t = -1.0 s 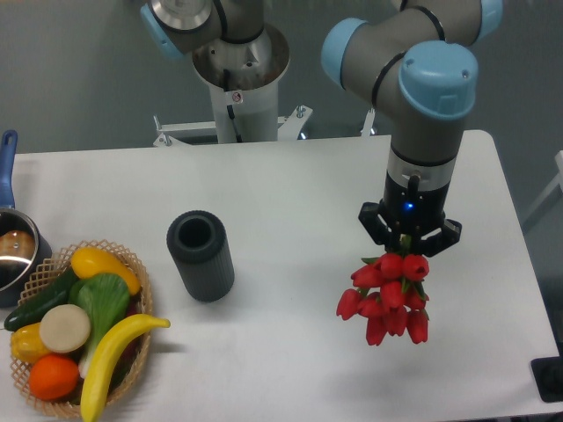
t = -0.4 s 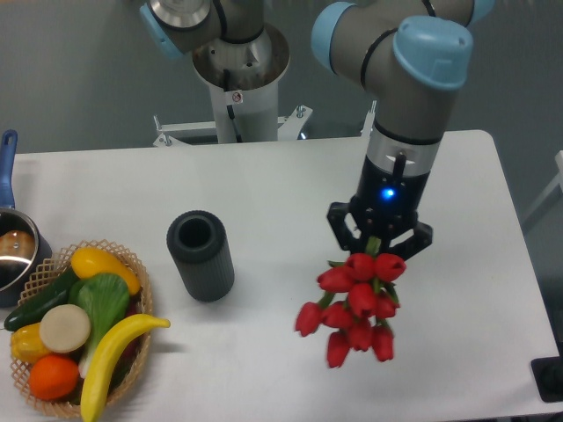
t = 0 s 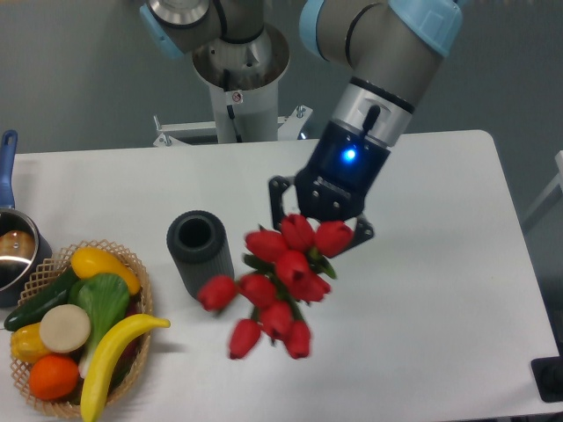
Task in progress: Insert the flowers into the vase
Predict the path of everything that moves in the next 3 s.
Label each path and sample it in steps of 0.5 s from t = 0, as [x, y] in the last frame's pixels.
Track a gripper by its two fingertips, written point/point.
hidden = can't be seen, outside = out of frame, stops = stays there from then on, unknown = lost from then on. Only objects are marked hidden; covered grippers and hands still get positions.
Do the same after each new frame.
red tulip bouquet: [278, 282] [216, 205] [201, 173] [196, 180] [188, 197] [186, 207] [191, 212]
dark gray cylindrical vase: [201, 256] [201, 256] [201, 256] [201, 256] [201, 256] [207, 254] [216, 251]
gripper: [285, 273]/[285, 273] [212, 217]/[210, 215] [202, 191]/[199, 189] [196, 197]/[193, 193] [194, 216]/[183, 203] [219, 234]/[181, 190] [246, 223]/[204, 186]

